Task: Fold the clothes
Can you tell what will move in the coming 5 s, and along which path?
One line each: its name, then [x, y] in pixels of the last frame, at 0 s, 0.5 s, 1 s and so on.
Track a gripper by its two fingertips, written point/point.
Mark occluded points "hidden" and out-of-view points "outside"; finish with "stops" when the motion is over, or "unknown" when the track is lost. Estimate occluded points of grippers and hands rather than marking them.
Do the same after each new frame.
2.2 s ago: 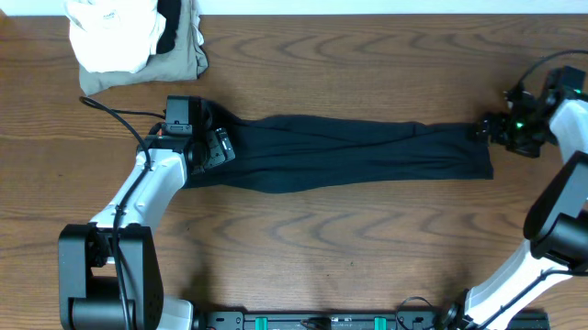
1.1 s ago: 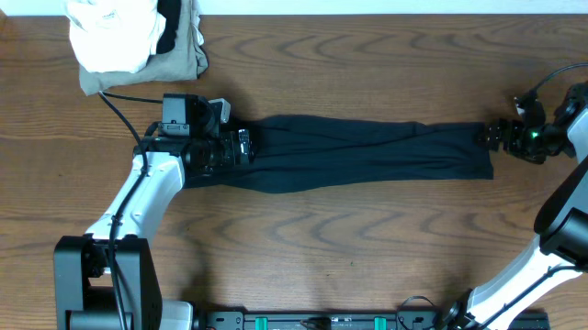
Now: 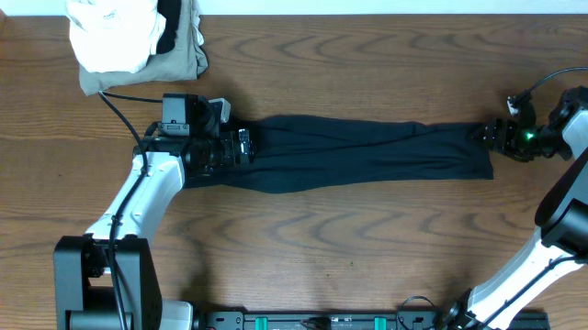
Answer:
black leggings with red-trimmed waistband: [322, 151] [322, 151] [322, 151] [330, 153] [346, 156] [356, 158] [347, 157] [339, 156] [334, 156] stops
robot's right gripper: [469, 140]/[490, 149] [462, 141]/[478, 151] [462, 146]/[472, 152] [468, 154]/[468, 154] [510, 167]/[510, 167] [517, 161]/[517, 161] [483, 143]/[483, 143] [450, 145]/[450, 145] [426, 145]/[426, 145] [412, 145]/[412, 145] [393, 147]/[411, 146]

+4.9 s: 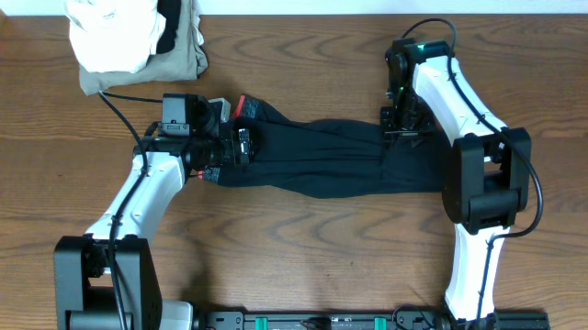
robot's right gripper: [391, 147]/[412, 146] [390, 146]/[405, 146] [386, 154]/[391, 154] [420, 129]/[459, 135] [431, 157]/[466, 167] [420, 161]/[449, 170] [416, 153]/[448, 162] [435, 148]/[470, 156] [423, 147]/[454, 151] [423, 158]/[433, 160] [429, 159]/[429, 159]

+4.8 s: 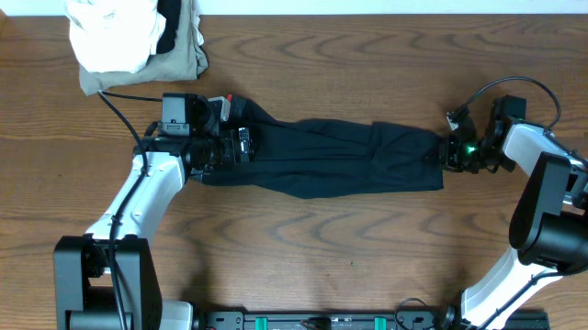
black leggings with red-trimmed waistband: [316, 155] [336, 154] [350, 154] [336, 154] [319, 155] [313, 153] [307, 153] stops
robot's right gripper: [427, 160]/[427, 160] [449, 156]/[449, 156] [469, 146]/[469, 146] [417, 143]/[417, 143] [410, 135]/[410, 135] [389, 129]/[389, 129] [357, 142]/[362, 141] [330, 152]/[347, 148] [324, 146]/[346, 141] [329, 138]/[329, 138] [323, 133]/[323, 133]

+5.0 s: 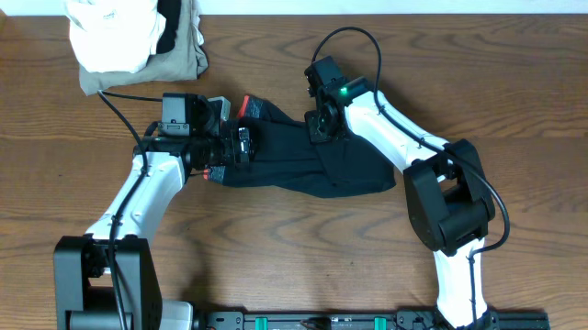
robot's left gripper: [226, 148]/[259, 145] [226, 148]/[259, 145] [226, 148]/[259, 145] [226, 148]/[259, 145] [226, 148]/[259, 145] [226, 148]/[259, 145] [226, 148]/[259, 145] [221, 150]/[255, 146] [188, 144]/[220, 134] [190, 153]/[220, 140] [198, 155]/[226, 142]
robot's right gripper: [323, 133]/[323, 133] [344, 144]/[344, 144] [340, 165]/[341, 165] [341, 179]/[341, 179] [323, 145]/[334, 145] [323, 141]/[323, 141] [352, 124]/[356, 124] [385, 106]/[431, 113] [390, 144]/[435, 151] [379, 163]/[422, 171] [388, 150]/[433, 161]

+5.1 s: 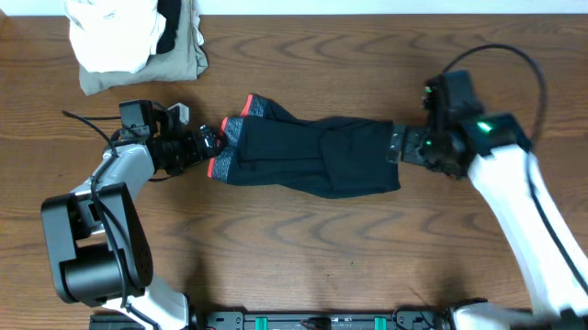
black leggings with red-trimmed waistband: [308, 153] [310, 156] [304, 159] [292, 164] [292, 164] [295, 164] [294, 164] [285, 167] [276, 170] [277, 169] [282, 167]
robot's left gripper: [199, 155]/[228, 143] [231, 163]/[244, 158] [231, 180]/[232, 180] [206, 176]/[230, 159] [203, 171]/[228, 154] [223, 169]/[241, 159] [230, 169]/[230, 169] [212, 173]/[213, 173] [203, 164]/[203, 164] [231, 166]/[231, 165] [237, 150]/[238, 150]
robot's right gripper: [393, 146]/[440, 157] [412, 153]/[463, 164] [412, 154]/[463, 166] [412, 152]/[462, 164] [410, 152]/[461, 164] [407, 152]/[457, 164] [407, 153]/[457, 164] [405, 150]/[454, 161] [380, 141]/[422, 150] [346, 147]/[384, 153] [332, 154]/[370, 156]

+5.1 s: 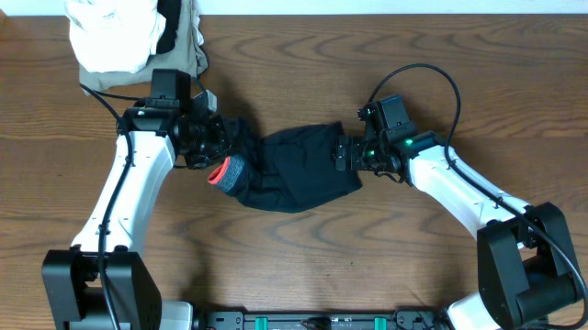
black leggings with red-trimmed waistband: [283, 167] [288, 165] [293, 164] [298, 165] [299, 167] [298, 167] [297, 167] [298, 167] [299, 167] [303, 167] [304, 167]
robot's left gripper: [239, 147]/[239, 147] [247, 142]/[247, 141] [268, 137]/[269, 137] [281, 128]/[285, 127] [297, 133]/[315, 127] [219, 165]/[249, 145] [220, 178]/[253, 157] [232, 174]/[263, 154] [242, 165]/[272, 146] [259, 161]/[290, 146] [269, 159]/[301, 147]
robot's right gripper: [333, 154]/[370, 157] [338, 160]/[375, 164] [336, 162]/[372, 166] stops

